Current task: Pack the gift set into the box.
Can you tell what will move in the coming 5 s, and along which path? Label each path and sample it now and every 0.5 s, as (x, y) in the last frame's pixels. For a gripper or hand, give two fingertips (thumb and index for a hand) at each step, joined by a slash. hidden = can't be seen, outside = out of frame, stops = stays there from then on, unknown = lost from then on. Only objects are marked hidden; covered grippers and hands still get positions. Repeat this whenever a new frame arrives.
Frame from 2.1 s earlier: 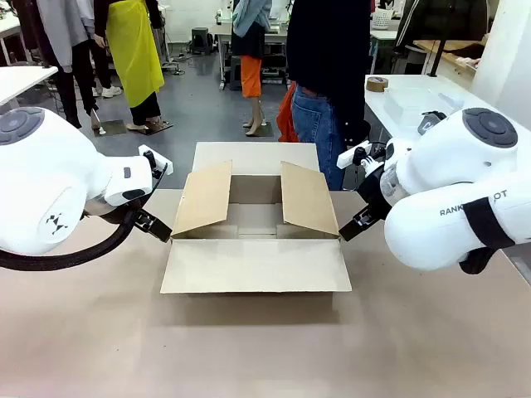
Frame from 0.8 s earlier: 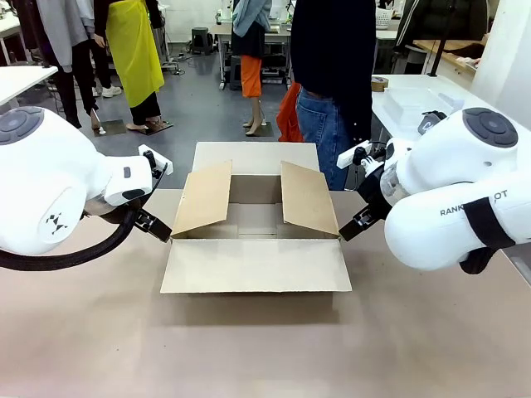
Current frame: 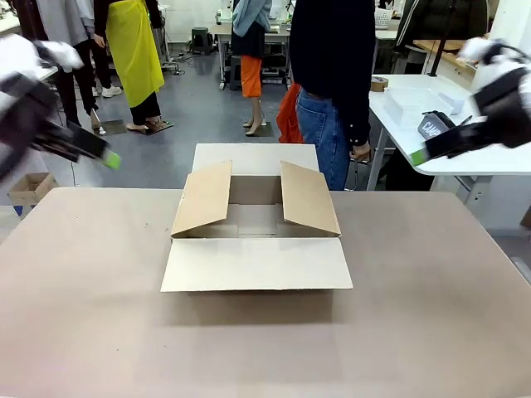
hand on the left: (353, 158)/(363, 162) (355, 155)/(364, 159) (392, 136)/(401, 140) (453, 108)/(462, 112) outside outside outside outside outside outside outside
robot's left gripper: (117, 167)/(83, 158) outside outside outside (86, 138)/(68, 158) (192, 197)/(159, 210) (212, 208)/(175, 212) (241, 183)/(200, 186) (249, 182)/(209, 185) (243, 193)/(205, 195) (232, 193)/(195, 190)
robot's right gripper: (445, 154)/(413, 158) outside outside outside (449, 177)/(440, 165) (373, 187)/(355, 189) (339, 192)/(316, 202) (333, 185)/(307, 197) stops

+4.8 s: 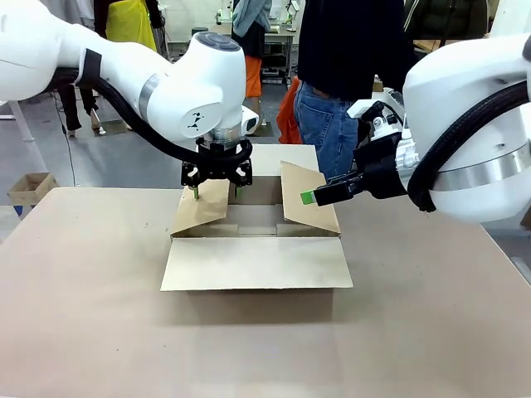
robot's left gripper: (235, 194)/(198, 193) (229, 191)/(192, 186) (218, 177)/(178, 173) (186, 167)/(146, 170) (165, 172)/(128, 185) (146, 171)/(118, 191) (153, 170)/(123, 189) stops
robot's right gripper: (329, 185)/(304, 196) (329, 185)/(304, 196) (329, 185)/(304, 196) (329, 185)/(304, 196) (329, 185)/(304, 196) (329, 185)/(304, 196) (298, 191)/(270, 203) (327, 187)/(295, 198) (312, 169)/(280, 182) (290, 168)/(257, 184) (308, 178)/(277, 198)

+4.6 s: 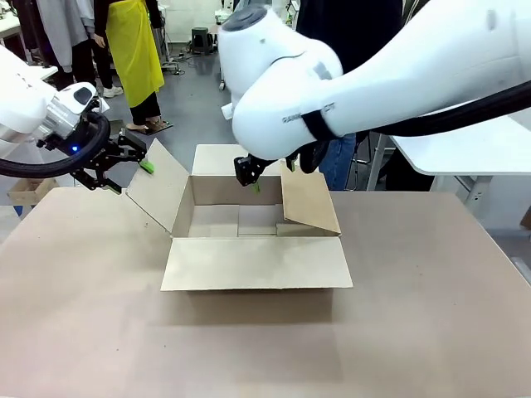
grey pencil case: hidden hidden hidden hidden hidden hidden hidden hidden (365, 112) (326, 126) (293, 165)
small white case: hidden hidden hidden hidden hidden hidden hidden hidden hidden (350, 140) (317, 182)
clear plastic tray: hidden hidden hidden hidden hidden hidden hidden (394, 125) (372, 122) (334, 133) (298, 172)
hand on the left: outside outside outside outside outside (383, 85)/(385, 98) (373, 97)/(377, 108) (360, 110)/(365, 124) (334, 103)/(333, 118) (289, 112)/(280, 129) (253, 149)/(238, 165)
robot's right gripper: (290, 169)/(257, 186) (313, 179)/(283, 198) (323, 166)/(293, 186) (346, 159)/(311, 176) (383, 154)/(342, 161) (391, 183)/(355, 180) (386, 189)/(351, 185) stops

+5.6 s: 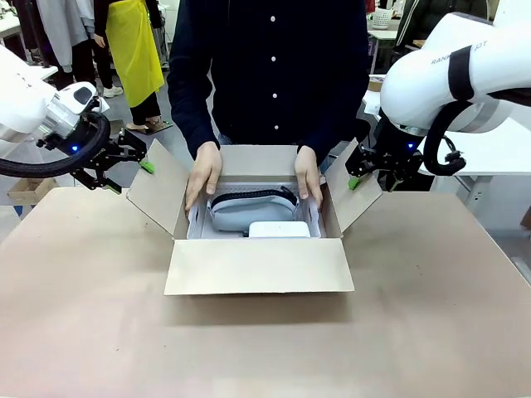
cardboard box: (257, 220) (257, 222) (257, 223) (258, 225) (258, 227) (258, 229) (258, 230) (258, 232) (259, 233) (261, 234) (267, 246)
hand on the left: (210, 193)/(187, 209) (201, 197)/(184, 212) (192, 200)/(181, 216) (184, 204)/(177, 219) (175, 207)/(174, 223) (166, 211)/(170, 226) (157, 214)/(167, 230) (149, 218)/(163, 233) (164, 215)/(170, 235) (194, 208)/(184, 237) (227, 187)/(195, 203)
hand on the right: (304, 197)/(319, 207) (304, 195)/(321, 206) (304, 192)/(323, 204) (305, 190)/(325, 203) (305, 187)/(328, 201) (305, 185)/(330, 199) (306, 183)/(332, 198) (306, 180)/(334, 196) (299, 183)/(324, 194) (288, 188)/(307, 191) (303, 215)/(324, 228)
robot's left gripper: (151, 170)/(121, 188) (151, 170)/(121, 189) (107, 129)/(94, 162) outside/(17, 156) outside/(17, 156) outside/(17, 156) outside/(17, 156) outside/(9, 155) outside/(19, 154) stops
robot's right gripper: (387, 188)/(352, 185) (387, 188)/(352, 185) (402, 162)/(375, 142) (481, 173)/(497, 131) (472, 159)/(487, 117) (476, 162)/(490, 120) stops

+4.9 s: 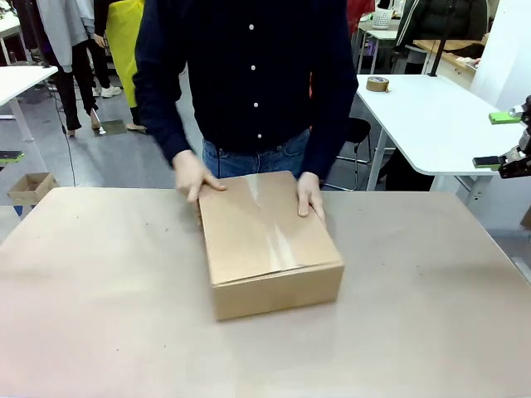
hand on the left: (225, 187)/(193, 203) (236, 185)/(204, 201) (236, 185)/(203, 200) (236, 185)/(203, 200) (236, 185)/(203, 200) (236, 185)/(203, 200) (236, 185)/(203, 200) (236, 185)/(203, 200) (236, 185)/(203, 200) (233, 181)/(204, 194) (235, 176)/(216, 188)
hand on the right: (303, 215)/(324, 226) (304, 216)/(324, 235) (298, 183)/(315, 201) (298, 183)/(316, 201) (298, 183)/(316, 201) (298, 183)/(316, 201) (298, 183)/(316, 201) (298, 183)/(316, 201) (298, 183)/(316, 201) (299, 180)/(315, 194) (304, 175)/(315, 186)
robot's left gripper: outside/(19, 154) outside/(19, 154) (19, 112)/(49, 156) (156, 158)/(173, 163) (162, 176)/(174, 170) (171, 192)/(182, 181) (222, 233)/(230, 209) (233, 228)/(235, 203) (231, 234)/(234, 209) stops
robot's right gripper: (476, 162)/(491, 120) (476, 162)/(491, 120) (444, 153)/(457, 118) (303, 161)/(307, 165) (302, 159)/(309, 171) (301, 158)/(305, 177) (294, 186)/(295, 204) (290, 196)/(291, 214) (288, 203)/(295, 222) stops

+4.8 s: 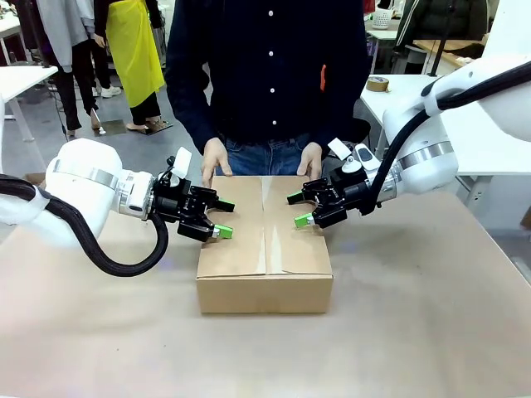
brown tape roll: (377, 84) (377, 84) (377, 84) (379, 81) (363, 90) (311, 112) (268, 119) (268, 125) (271, 142) (270, 147) (269, 149)
hand on the left: (230, 175)/(206, 186) (244, 177)/(232, 191) outside outside (321, 133)/(314, 144) (305, 121)/(304, 131) (258, 112)/(255, 117) (269, 154)/(263, 161) (277, 249)/(272, 258) (281, 278)/(272, 285) (285, 289)/(270, 294)
hand on the right: (300, 174)/(314, 184) (309, 177)/(316, 188) (329, 136)/(341, 142) (357, 97)/(368, 100) (355, 85)/(370, 86) (313, 103)/(322, 112) (265, 98)/(276, 117) (270, 111)/(278, 128) (269, 132)/(280, 146) (267, 138)/(270, 148) (266, 141)/(259, 147)

